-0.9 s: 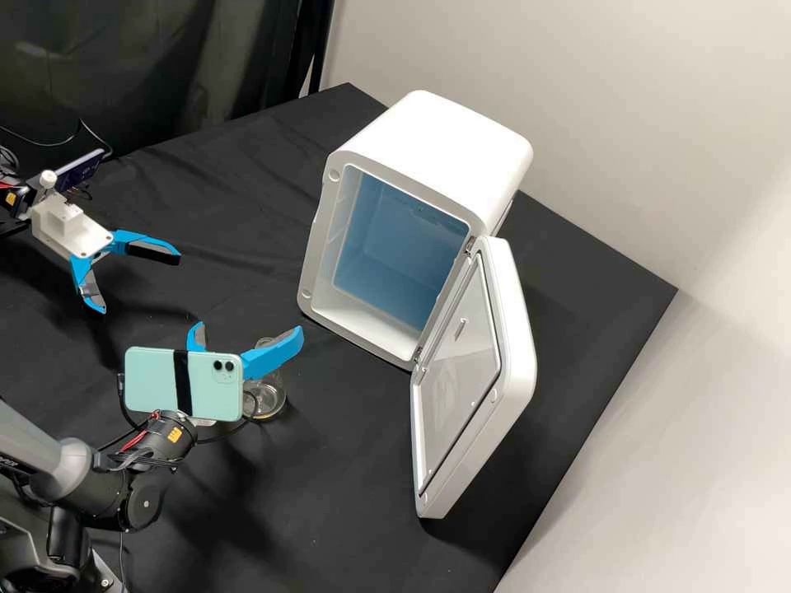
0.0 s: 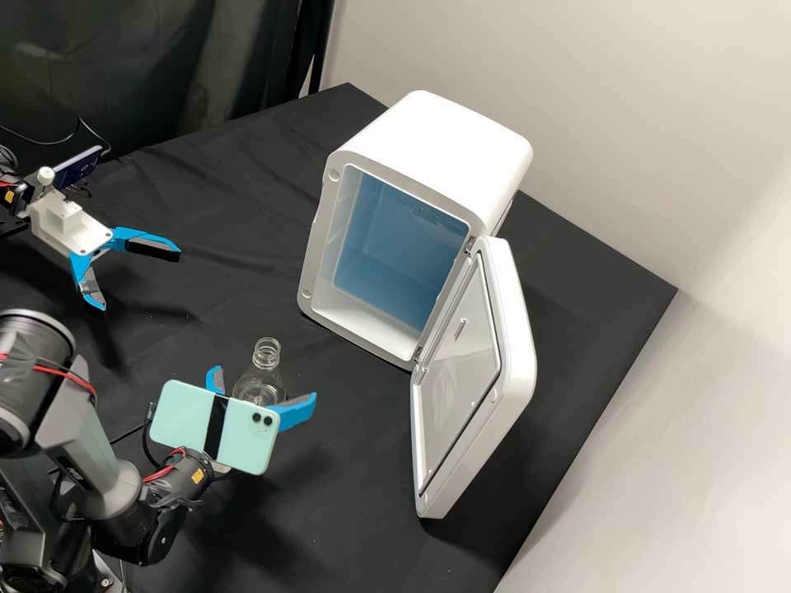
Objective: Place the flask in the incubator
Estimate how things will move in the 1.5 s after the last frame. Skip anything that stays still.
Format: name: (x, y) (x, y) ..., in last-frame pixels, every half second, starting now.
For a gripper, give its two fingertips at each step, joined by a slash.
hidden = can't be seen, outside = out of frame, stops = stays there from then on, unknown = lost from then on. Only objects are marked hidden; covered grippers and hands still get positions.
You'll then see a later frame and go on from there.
right gripper: (219, 367)/(314, 395) (218, 362)/(312, 398) (209, 355)/(300, 398) (208, 350)/(299, 393)

